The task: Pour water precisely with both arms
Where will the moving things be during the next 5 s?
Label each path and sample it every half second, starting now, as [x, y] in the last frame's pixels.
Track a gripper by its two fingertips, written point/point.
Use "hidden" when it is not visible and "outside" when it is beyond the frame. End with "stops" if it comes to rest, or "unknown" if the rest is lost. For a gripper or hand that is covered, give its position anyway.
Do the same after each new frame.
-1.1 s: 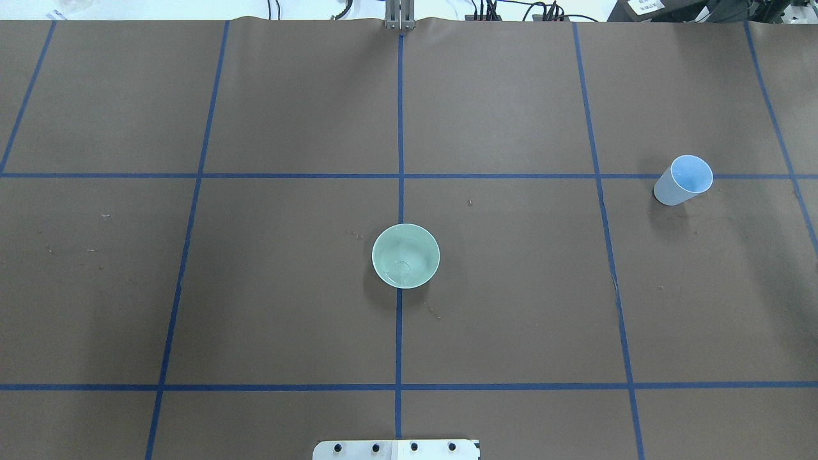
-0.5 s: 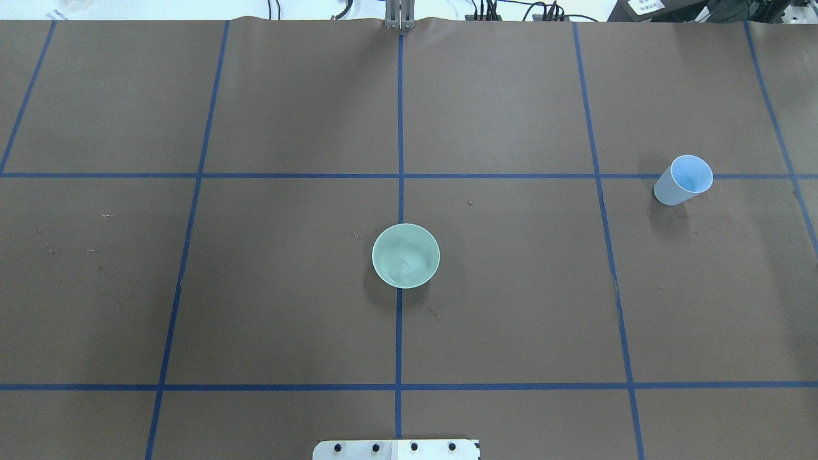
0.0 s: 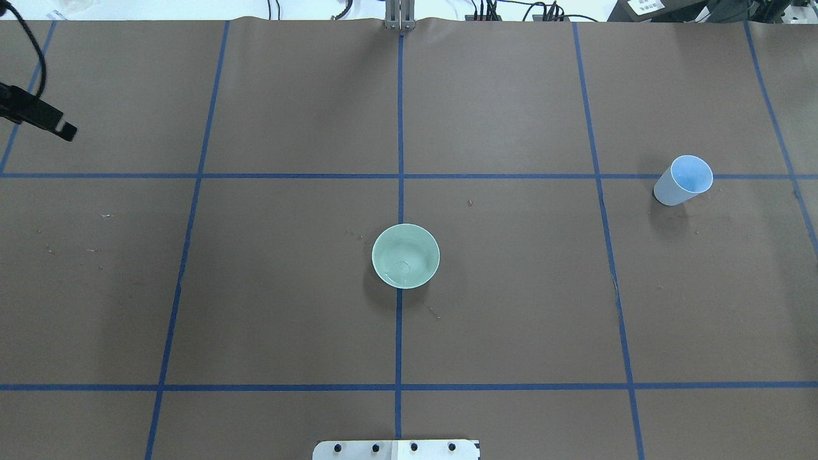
pale green bowl: [405, 256] [405, 256] [405, 256] [405, 256] [405, 256] [407, 255] [381, 246] [334, 230] [287, 215] [178, 212] [108, 223]
robot's left gripper: [29, 121]/[74, 137] [171, 167]/[219, 179] [276, 224]/[325, 230] [340, 256]/[389, 258] [352, 258]/[394, 260] [369, 257]/[386, 258] [385, 254]/[386, 254] [372, 228]/[374, 228] [273, 211]/[274, 211] [159, 201]/[160, 202] [88, 211]/[90, 212]

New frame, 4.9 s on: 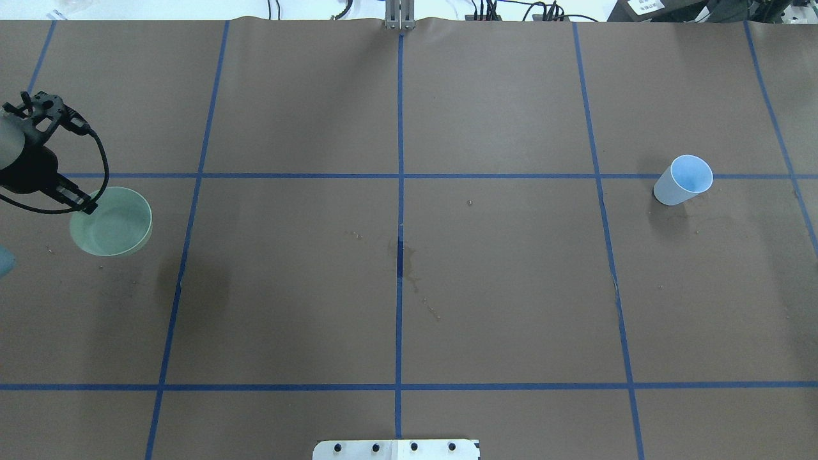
pale green bowl: [111, 221] [98, 228] [99, 233] stops
robot's left gripper: [96, 208]/[97, 209] [82, 216]/[83, 217] [78, 216]/[85, 222] [36, 180]/[67, 201] outside outside outside outside outside stops

